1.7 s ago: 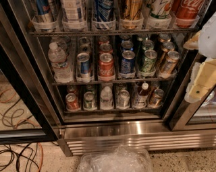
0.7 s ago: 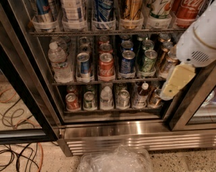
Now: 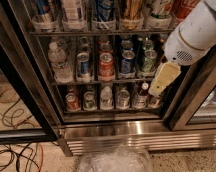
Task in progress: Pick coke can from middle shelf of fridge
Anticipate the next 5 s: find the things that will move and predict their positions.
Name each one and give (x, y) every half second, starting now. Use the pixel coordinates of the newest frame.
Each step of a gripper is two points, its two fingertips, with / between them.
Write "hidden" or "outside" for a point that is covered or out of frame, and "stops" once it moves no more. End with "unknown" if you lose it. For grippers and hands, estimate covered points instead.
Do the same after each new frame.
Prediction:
robot gripper with yellow fingers: (152, 93)/(167, 53) (132, 93)/(156, 56) (114, 86)/(145, 52) (102, 79)/(138, 48) (101, 80)/(137, 49) (86, 84)/(125, 57) (72, 89)/(112, 66) (73, 90)/(113, 68) (80, 99)/(115, 81) (82, 100)/(116, 82) (82, 93)/(119, 78)

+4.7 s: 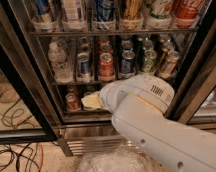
robot gripper with yellow fingers: (82, 100)/(116, 83) (81, 90)/(121, 76) (81, 80)/(125, 69) (80, 74)/(128, 64) (78, 75)/(127, 64) (75, 77)/(123, 62) (73, 79)/(119, 62) (71, 81)/(117, 63) (73, 82)/(112, 67) (76, 81)/(108, 69) (79, 80)/(104, 71)

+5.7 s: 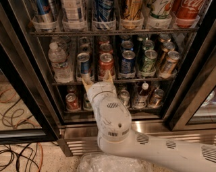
robot gripper with yellow fingers: (83, 78)/(109, 71) (84, 78)/(113, 72) (85, 78)/(115, 72) (85, 76)/(115, 71) (88, 74)/(117, 70) (91, 70)/(121, 68) (93, 67)/(123, 66) (94, 65)/(122, 64) (96, 64)/(121, 64) (97, 64)/(117, 63) (97, 63)/(117, 62)

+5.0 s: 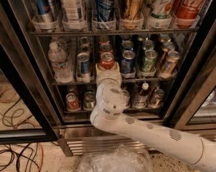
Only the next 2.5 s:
red Coca-Cola can: (107, 65) (107, 61) (106, 60) (104, 64) (100, 68) (100, 69)
red Coca-Cola can: (106, 56) (105, 56) hidden hidden (106, 66) (106, 66)
robot gripper with yellow fingers: (97, 63)/(117, 62) (96, 60)/(117, 58) (95, 59)/(116, 55) (92, 64)/(113, 59) (88, 69)/(110, 62) (88, 70)/(110, 63)

